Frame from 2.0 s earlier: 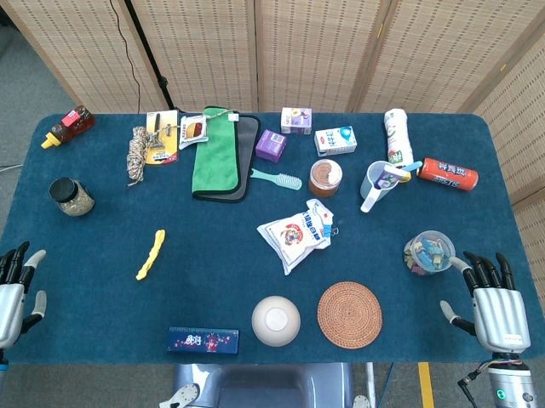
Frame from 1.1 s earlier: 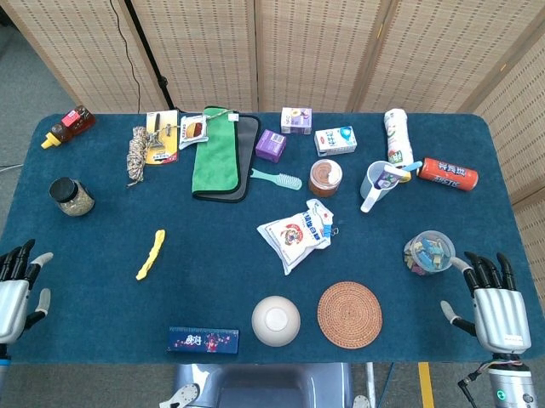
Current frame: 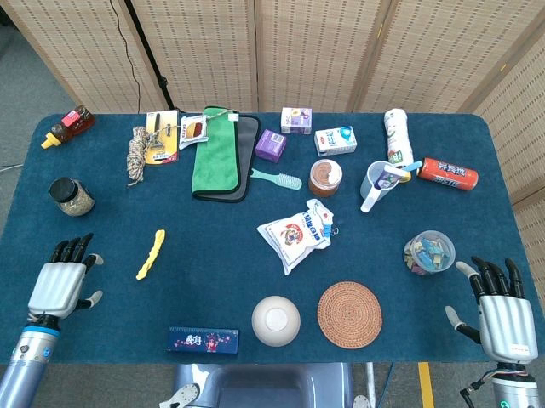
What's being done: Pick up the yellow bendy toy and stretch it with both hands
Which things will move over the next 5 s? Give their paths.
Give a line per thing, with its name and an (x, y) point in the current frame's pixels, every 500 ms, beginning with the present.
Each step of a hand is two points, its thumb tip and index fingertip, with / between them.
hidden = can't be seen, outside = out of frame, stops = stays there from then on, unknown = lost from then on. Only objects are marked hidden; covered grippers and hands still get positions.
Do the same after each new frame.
yellow bendy toy: (153, 254) (153, 254) (153, 254) (153, 254) (153, 254) (153, 254) (153, 254) (153, 254) (153, 254) hidden (186, 268)
left robot hand: (100, 292)/(102, 262) (126, 289)/(127, 263) (133, 283)/(135, 263) (141, 280)/(143, 264) (138, 280)/(140, 266) (136, 278)/(137, 258) (143, 267)/(144, 233) (155, 265)/(157, 228) (168, 269)/(172, 232) (186, 276)/(192, 238) (198, 279)/(207, 240)
right robot hand: (448, 308)/(457, 263) (448, 308)/(457, 263) (450, 309)/(459, 265) (452, 310)/(462, 267) (454, 311)/(464, 268) (455, 312)/(466, 268) (456, 312)/(467, 268) (460, 314)/(473, 270) (465, 316)/(478, 272) (469, 317)/(482, 273) (469, 318)/(482, 273)

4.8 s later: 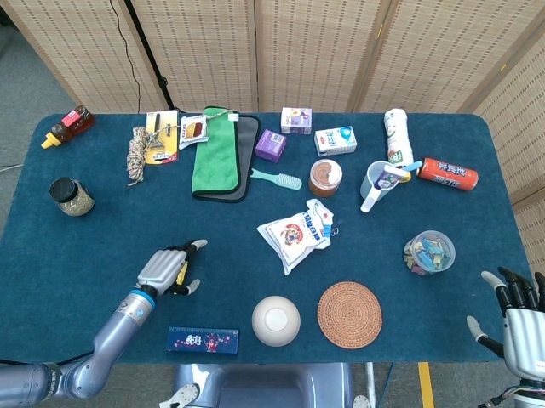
yellow bendy toy: (183, 269) (190, 268) (189, 268) (189, 269) (183, 269) (175, 266) (169, 261) (168, 258) (175, 258) stops
left robot hand: (198, 280)/(206, 242) (198, 277)/(209, 237) (185, 283)/(203, 256) (174, 288)/(198, 271) (179, 289)/(199, 275) (181, 284)/(191, 275) (181, 277)/(186, 269) (182, 272)/(189, 257) (182, 267)/(197, 239) (167, 257)/(179, 238) (158, 252)/(168, 237)

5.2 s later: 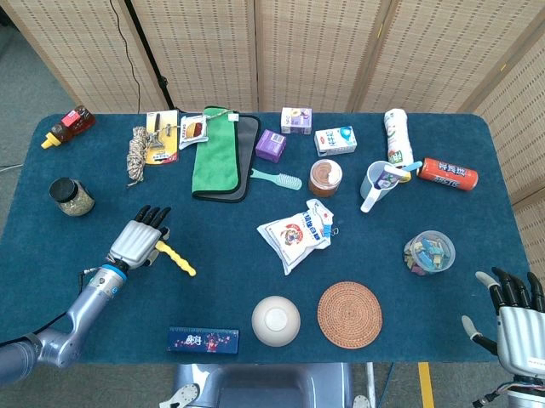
yellow bendy toy: (175, 258) (175, 258) (174, 259) (180, 252) (191, 245) (213, 242) (236, 248) (256, 255) (266, 258) stops
left robot hand: (158, 251)/(167, 237) (160, 252)/(166, 241) (160, 250)/(165, 241) (163, 242)/(168, 235) (174, 233)/(179, 225) (198, 224)/(204, 218) (224, 228)/(231, 222) (247, 233)/(254, 227) (259, 238)/(266, 231) stops
right robot hand: (463, 317)/(477, 274) (468, 319)/(481, 275) (468, 319)/(482, 275) (456, 316)/(466, 271) (412, 308)/(414, 269) (354, 305)/(350, 273) (315, 301)/(310, 274) (293, 297)/(286, 273) (279, 294)/(277, 270) (271, 289)/(274, 270) (269, 286)/(272, 272)

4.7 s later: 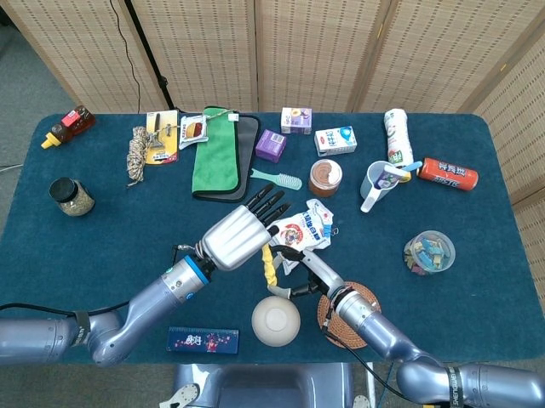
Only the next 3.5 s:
yellow bendy toy: (268, 262) (265, 261) (267, 261) (269, 262) (270, 262) (269, 262) (266, 258) (260, 252)
left robot hand: (262, 241)/(269, 235) (259, 240)/(266, 233) (261, 242)/(268, 235) (263, 243)/(270, 236) (265, 244)/(272, 237) (263, 238)/(270, 231) (252, 227)/(259, 220) (233, 208)/(240, 201)
right robot hand: (269, 287)/(272, 270) (269, 286)/(272, 274) (270, 284)/(275, 276) (271, 284)/(276, 278) (271, 287)/(278, 282) (271, 289)/(280, 285) (273, 291)/(282, 288) (275, 292)/(284, 289)

